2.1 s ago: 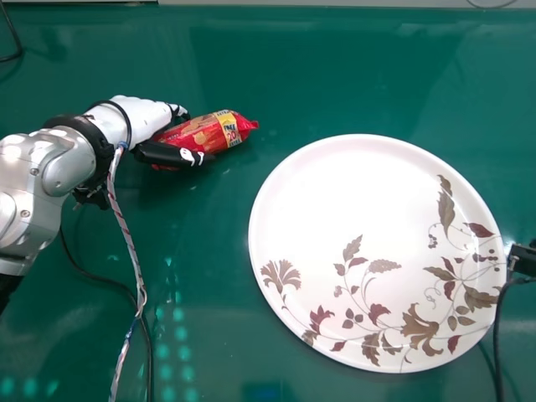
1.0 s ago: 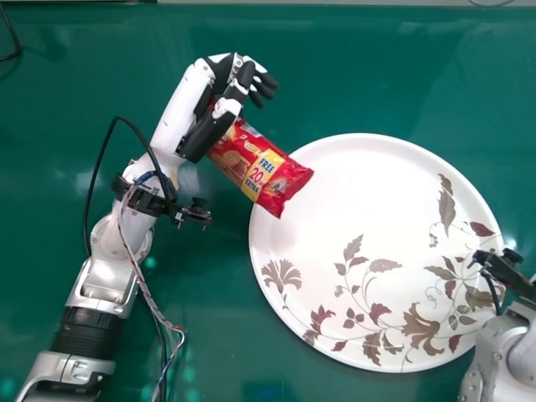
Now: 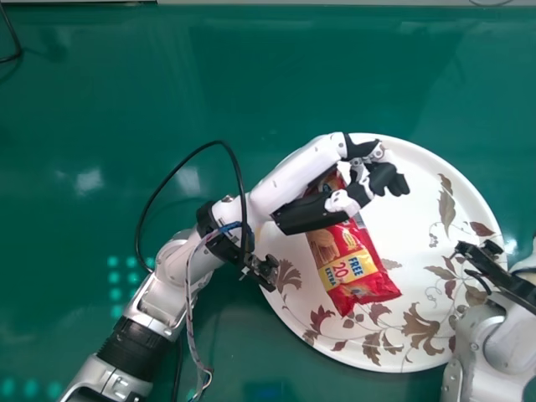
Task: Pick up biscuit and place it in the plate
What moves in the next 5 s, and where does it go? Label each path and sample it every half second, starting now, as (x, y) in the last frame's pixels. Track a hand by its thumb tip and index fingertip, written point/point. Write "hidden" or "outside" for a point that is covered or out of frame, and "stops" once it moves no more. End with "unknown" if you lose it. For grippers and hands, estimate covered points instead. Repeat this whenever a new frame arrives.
red biscuit packet: (343, 242) (340, 237) (337, 234) (334, 232) (331, 231) stops
left robot hand: (392, 167)/(397, 193) (385, 159)/(389, 189) (381, 164)/(389, 175) (380, 190)/(400, 149) (380, 216)/(411, 123) (374, 216)/(407, 114) (366, 210)/(398, 109) (359, 203)/(389, 104) (338, 196)/(365, 96) (325, 209)/(360, 110) (297, 242)/(351, 163)

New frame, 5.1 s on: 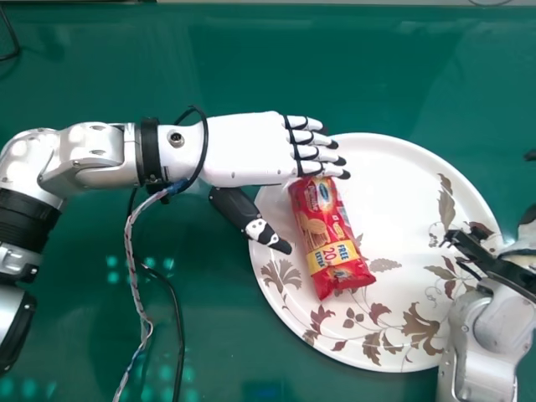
red biscuit packet: (330, 230) (330, 230) (330, 233) (329, 234) (316, 186) (276, 113) (216, 108) (197, 124) (198, 122) (197, 119) (196, 123)
left robot hand: (291, 250)/(349, 175) (291, 261)/(352, 194) (316, 268)/(356, 215) (335, 262)/(351, 220) (332, 213)/(339, 165) (302, 137)/(294, 83) (244, 127)/(224, 85) (223, 138)/(200, 105) (225, 136)/(200, 104) (224, 132)/(199, 101) (224, 144)/(203, 91)
right robot hand: (525, 157)/(534, 109) (519, 150)/(534, 100) (518, 150)/(534, 100) (519, 150)/(534, 100) (519, 152)/(534, 102) (516, 152)/(534, 102) (514, 151)/(534, 101) (516, 153)/(534, 103) (521, 155)/(534, 106) (526, 159)/(534, 110) outside

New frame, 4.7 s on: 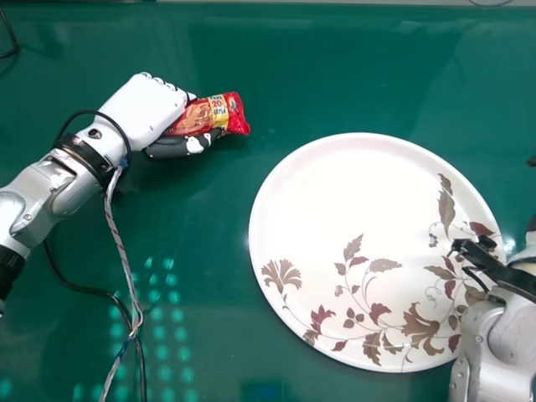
left robot hand: (223, 131)/(197, 100) (224, 153)/(208, 85) (209, 141)/(183, 66) (197, 140)/(168, 63) (201, 145)/(171, 65) (201, 146)/(171, 66) (200, 147)/(169, 67) (199, 146)/(168, 65) (199, 146)/(168, 64) (199, 146)/(169, 65) (200, 145)/(174, 67)

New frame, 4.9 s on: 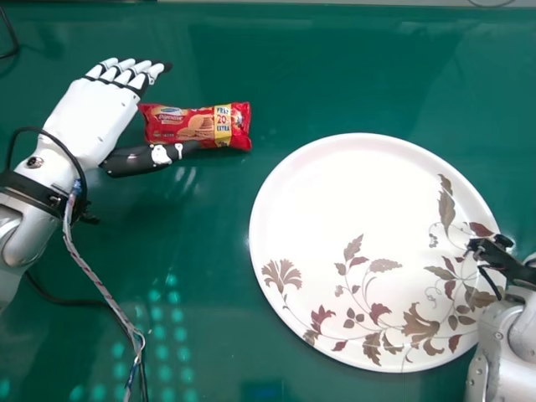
red biscuit packet: (197, 126) (198, 124) (199, 122) (201, 119) (206, 116) (211, 113) (224, 88) (283, 100) (363, 166) (373, 178) (380, 179)
left robot hand: (199, 145)/(172, 65) (205, 145)/(182, 72) (211, 145)/(193, 78) (216, 143)/(202, 85) (222, 135)/(205, 89) (228, 127)/(207, 93) (240, 108)/(213, 67) (300, 126)/(277, 76) (369, 191)/(353, 141) (379, 199)/(365, 155) (384, 203)/(385, 151)

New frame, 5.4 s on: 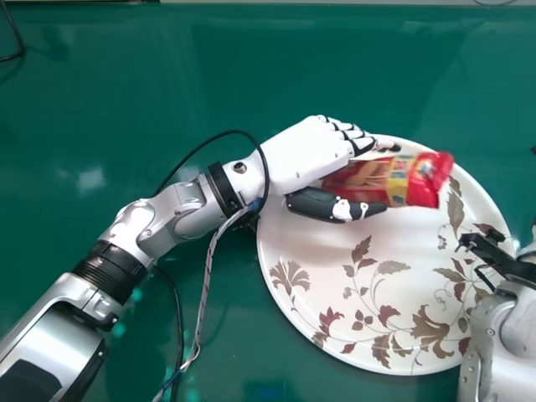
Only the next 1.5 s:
red biscuit packet: (386, 179) (400, 198) stops
left robot hand: (387, 206)/(400, 148) (378, 211)/(399, 119) (330, 147)/(342, 53) (212, 65)/(220, 5)

